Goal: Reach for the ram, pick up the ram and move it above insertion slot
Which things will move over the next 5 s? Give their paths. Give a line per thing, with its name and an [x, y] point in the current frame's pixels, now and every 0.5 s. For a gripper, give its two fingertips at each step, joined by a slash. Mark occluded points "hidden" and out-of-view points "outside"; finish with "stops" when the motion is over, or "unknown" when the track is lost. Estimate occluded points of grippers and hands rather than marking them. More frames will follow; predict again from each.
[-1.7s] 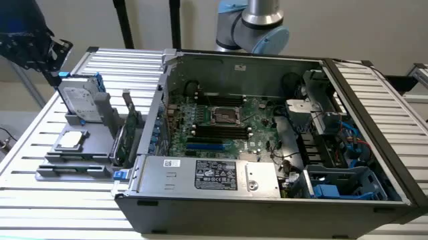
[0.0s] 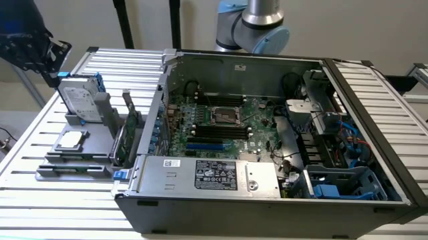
gripper: [56, 85]/[56, 85] [54, 89]/[53, 89] [51, 95]/[51, 95] [49, 101]/[49, 101] [49, 106]/[49, 106] [49, 107]/[49, 107] [51, 111]/[50, 111] [52, 116]/[52, 116] [54, 122]/[54, 122] [56, 126]/[56, 126] [59, 129]/[58, 129]

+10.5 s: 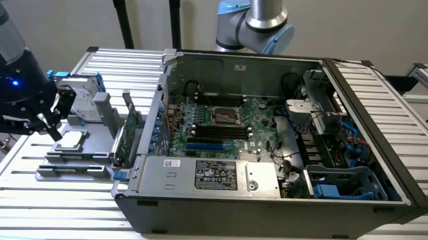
gripper: [58, 138]/[57, 138] [57, 138]/[57, 138] [57, 138]/[57, 138] [57, 138]/[56, 139] [56, 139]/[56, 139] [56, 139]/[56, 139] [56, 139]/[56, 139] [56, 139]/[56, 140] [56, 139]/[56, 140] [58, 136]/[53, 144] [62, 135]/[52, 148]

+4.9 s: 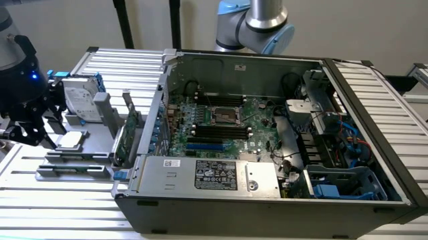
gripper: [61, 134]/[52, 148] [63, 137]/[54, 150] [65, 139]/[56, 153] [65, 140]/[56, 153] [65, 140]/[56, 153] [65, 140]/[56, 153] [67, 142]/[58, 156] [69, 145]/[61, 158] [71, 148]/[63, 161] [73, 150]/[65, 164] [74, 153]/[67, 166]

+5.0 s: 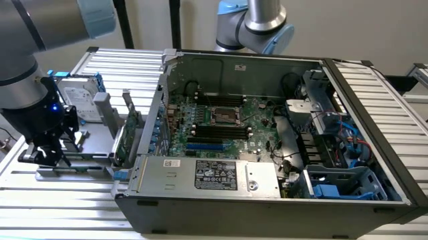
gripper: [74, 153]/[67, 166] [76, 155]/[68, 169] [77, 157]/[70, 171] [78, 159]/[71, 172] [78, 161]/[71, 174] [78, 162]/[72, 175] [79, 163]/[73, 176] [79, 165]/[74, 175] [77, 169]/[76, 171] stops

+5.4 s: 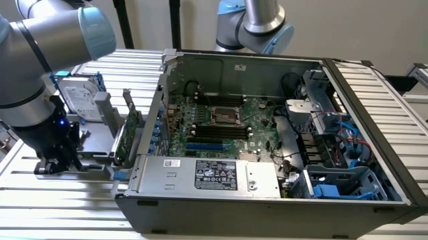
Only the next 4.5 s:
green RAM stick: [73, 169] [72, 167] [70, 164] [67, 160] [64, 155] [63, 150] [64, 145] [65, 139] [68, 133] [70, 127]
gripper: [77, 169]/[76, 170] [75, 167]/[75, 168] [74, 164]/[73, 166] [71, 160]/[71, 162] [68, 155]/[67, 156] [66, 150]/[65, 151] [66, 144]/[65, 146] [67, 138]/[66, 140] [69, 132]/[69, 134] [72, 126]/[71, 127]

